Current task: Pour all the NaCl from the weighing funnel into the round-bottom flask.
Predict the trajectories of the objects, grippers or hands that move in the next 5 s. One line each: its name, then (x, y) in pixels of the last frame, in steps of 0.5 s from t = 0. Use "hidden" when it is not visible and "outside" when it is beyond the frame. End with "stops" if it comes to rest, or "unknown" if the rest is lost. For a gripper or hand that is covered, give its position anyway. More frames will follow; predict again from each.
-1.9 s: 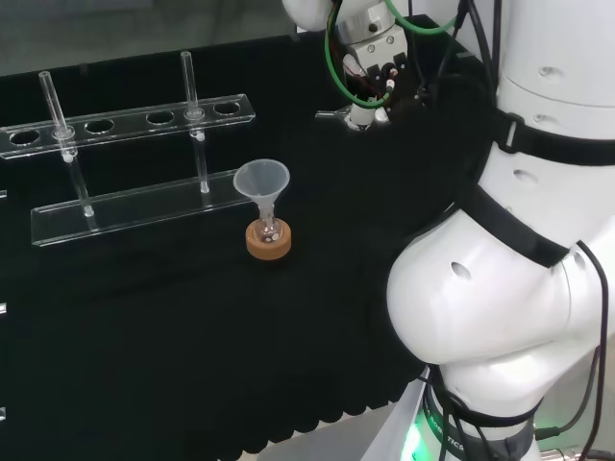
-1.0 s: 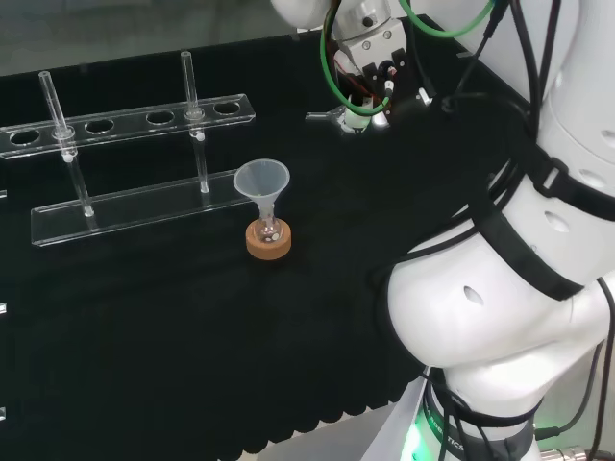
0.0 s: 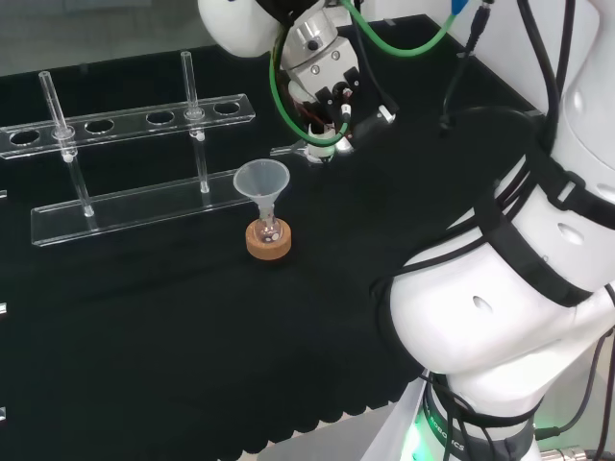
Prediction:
glass weighing funnel: (304, 149) (301, 153) (299, 155) (298, 154) (295, 154) (293, 148) (290, 143) (288, 136) (289, 139) (290, 154) hidden
robot's hand: (336, 161) (333, 161) (335, 161) (334, 156) (330, 155) (332, 153) (330, 153) (321, 127) (327, 136) (328, 145) (319, 145)

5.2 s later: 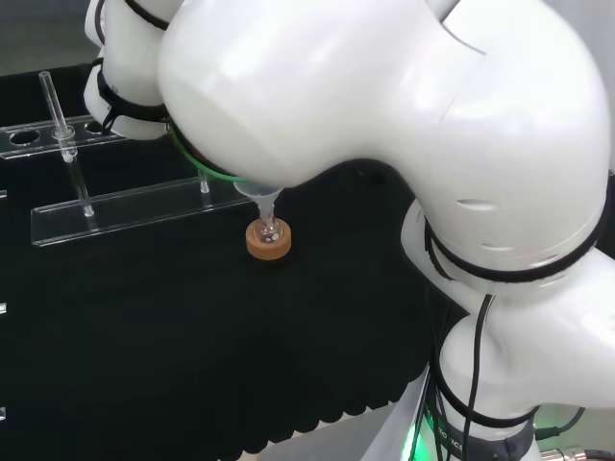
robot's hand: (318, 143) (316, 137) (318, 134) (322, 129) (321, 126) (321, 122) (316, 119) (314, 116) (315, 115) (318, 117) (320, 119)

